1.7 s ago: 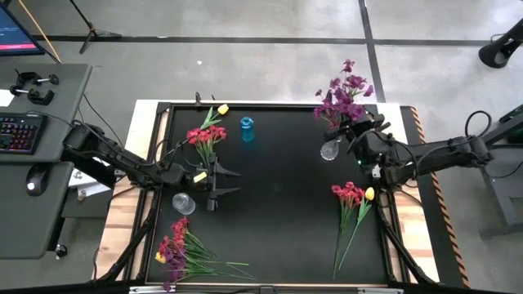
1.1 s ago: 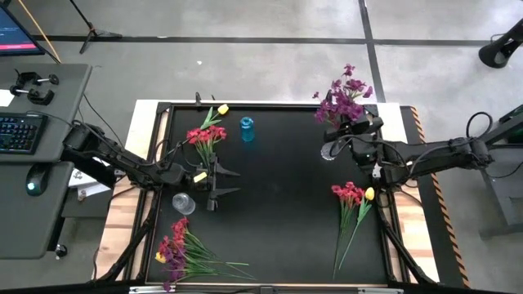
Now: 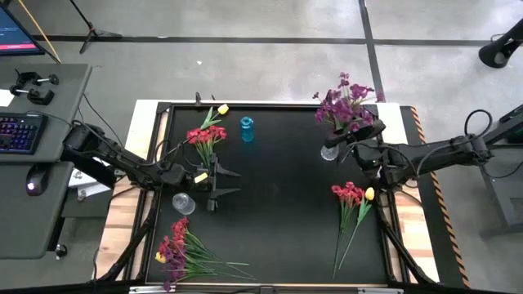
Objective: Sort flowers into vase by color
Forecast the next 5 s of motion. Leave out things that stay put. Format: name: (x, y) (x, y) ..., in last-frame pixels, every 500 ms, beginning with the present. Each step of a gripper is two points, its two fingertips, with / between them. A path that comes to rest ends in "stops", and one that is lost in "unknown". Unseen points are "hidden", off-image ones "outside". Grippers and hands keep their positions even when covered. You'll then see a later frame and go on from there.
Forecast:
purple flower bunch: (349, 110) (354, 113) (360, 116) (359, 118) (352, 122) (347, 124) (344, 125) (342, 127) (335, 130) (337, 133) (337, 137)
purple flower bunch: (331, 121) (331, 121) (332, 122) (333, 123) (333, 128) (331, 128) (330, 129) (328, 131) (319, 143) (322, 144) (320, 150)
clear textured glass vase: (330, 150) (330, 150) (330, 149) (330, 151) (329, 154) (328, 156) (328, 157) (327, 158) (321, 163) (319, 166) (319, 170)
right black gripper: (334, 128)/(346, 123) (334, 131)/(349, 120) (333, 133)/(351, 117) (333, 140)/(350, 120) (329, 149)/(341, 131) (326, 151)/(337, 136) (324, 153)/(335, 139) (322, 154)/(332, 142) (320, 161)/(328, 145) (323, 163)/(330, 148) (326, 165)/(332, 151)

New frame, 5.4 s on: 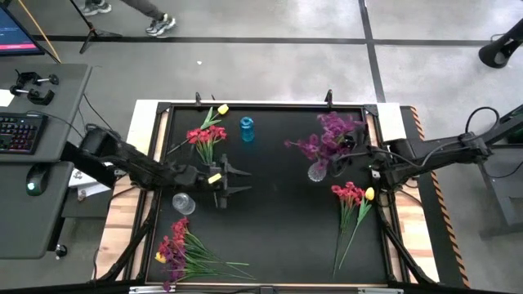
purple flower bunch: (337, 136) (336, 136) (335, 136) (333, 136) (331, 138) (329, 140) (329, 143) (329, 144) (328, 145) (325, 145) (322, 146)
purple flower bunch: (317, 149) (316, 148) (316, 147) (318, 143) (320, 136) (322, 130) stops
clear textured glass vase: (318, 170) (317, 170) (317, 169) (317, 166) (315, 163) (314, 160) stops
left black gripper: (252, 175)/(252, 187) (294, 168)/(295, 183) (323, 161)/(326, 177) (325, 155)/(330, 170) (324, 154)/(328, 167) (322, 153)/(327, 163) (322, 153)/(326, 165) (320, 157)/(322, 172) (302, 180)/(295, 197) (261, 193)/(251, 203) (220, 200)/(207, 207)
right black gripper: (328, 164)/(333, 149) (328, 164)/(333, 149) (328, 163)/(333, 149) (328, 161)/(334, 146) (328, 156)/(336, 140) (328, 150)/(338, 133) (341, 133)/(350, 123) (356, 117)/(361, 107) (351, 120)/(357, 110) (337, 137)/(342, 125) (322, 155)/(326, 140)

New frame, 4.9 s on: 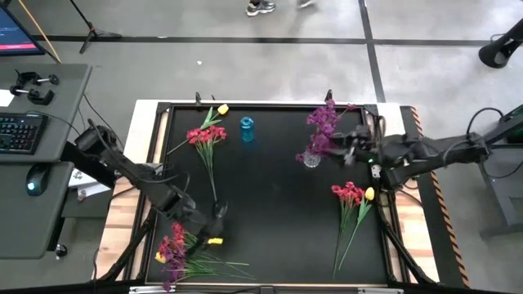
purple flower bunch: (196, 265) (196, 265) (196, 266) (197, 267) (197, 267) (197, 266) (207, 239) (216, 200) (222, 185) (230, 189) (241, 192)
left black gripper: (228, 203)/(215, 207) (196, 202)/(186, 216) (204, 247)/(194, 263) (204, 255)/(196, 271) (203, 259)/(197, 270) (202, 262)/(198, 269) (218, 243)/(215, 248) (230, 207)/(227, 210) (237, 196)/(233, 199) (244, 202)/(240, 205) (254, 205)/(250, 208)
right black gripper: (325, 151)/(329, 136) (311, 169)/(316, 154) (313, 172)/(320, 157) (315, 175)/(320, 160) (315, 174)/(321, 159) (315, 173)/(322, 159) (315, 172)/(322, 158) (316, 189)/(319, 172) (296, 205)/(298, 188) (274, 210)/(278, 195) (264, 213)/(267, 200)

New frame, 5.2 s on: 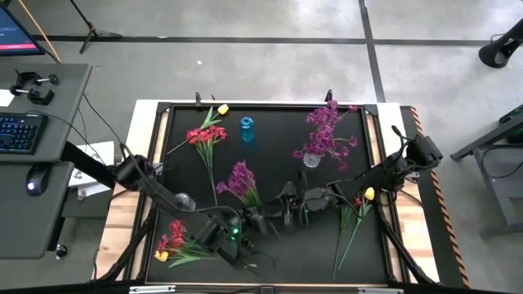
purple flower bunch: (247, 192) (254, 191) (255, 190) (256, 186) (256, 186) (255, 183) (255, 175) (254, 169) (252, 167) (262, 166) (272, 166)
left black gripper: (259, 206)/(255, 208) (265, 205)/(261, 207) (268, 204)/(262, 207) (268, 200)/(256, 205) (251, 197)/(235, 202) (226, 198)/(209, 201) (203, 200)/(185, 201) (194, 195)/(174, 194) (207, 178)/(186, 175) (247, 169)/(237, 177) (265, 168)/(263, 185)
right black gripper: (261, 216)/(263, 203) (263, 216)/(264, 203) (266, 212)/(266, 204) (269, 207)/(269, 203) (273, 202)/(273, 198) (276, 195)/(276, 192) (278, 189)/(278, 185) (277, 183)/(277, 179) (274, 178)/(274, 174) (284, 176)/(284, 172) (293, 177)/(293, 173)

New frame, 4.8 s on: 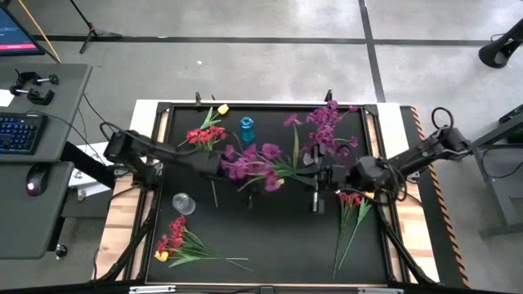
purple flower bunch: (270, 165) (275, 167) (256, 158) (241, 164) (237, 170) (234, 169) (233, 168) (231, 165) (228, 159) (238, 167) (251, 170)
left black gripper: (276, 165)/(274, 181) (249, 173)/(246, 190) (245, 171)/(245, 186) (251, 168)/(250, 184) (253, 169)/(252, 186) (253, 167)/(252, 183) (253, 167)/(253, 179) (253, 169)/(253, 172) (245, 164)/(245, 167) (255, 172)/(255, 176) (266, 176)/(266, 179)
right black gripper: (292, 176)/(292, 171) (295, 179)/(295, 175) (277, 172)/(277, 168) (261, 177)/(261, 173) (257, 181)/(257, 177) (255, 181)/(255, 177) (255, 182)/(255, 176) (255, 184)/(255, 171) (263, 188)/(261, 166) (256, 187)/(257, 169) (255, 185)/(256, 171)

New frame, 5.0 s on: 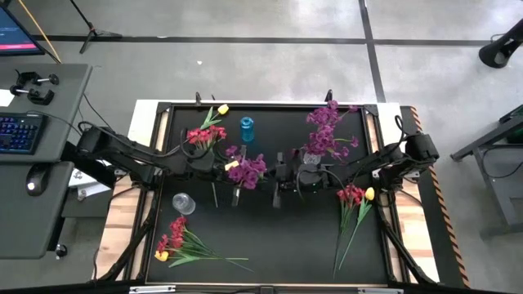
purple flower bunch: (251, 170) (252, 169) (271, 163) (281, 154) (290, 144) (283, 147) (276, 151) (270, 152) (273, 144) (276, 137) (283, 128)
left black gripper: (266, 176)/(266, 179) (266, 171)/(265, 184) (249, 163)/(248, 180) (243, 172)/(241, 186) (236, 180)/(235, 193) (238, 181)/(238, 193) (240, 181)/(240, 194) stops
right black gripper: (255, 185)/(256, 171) (256, 181)/(256, 177) (279, 179)/(279, 176) (289, 169)/(291, 167) (299, 160)/(302, 158) (296, 158)/(298, 155) (293, 156)/(295, 153) (291, 153)/(293, 150) (293, 148)/(296, 145) (295, 144)/(297, 141) (298, 140)/(301, 137)

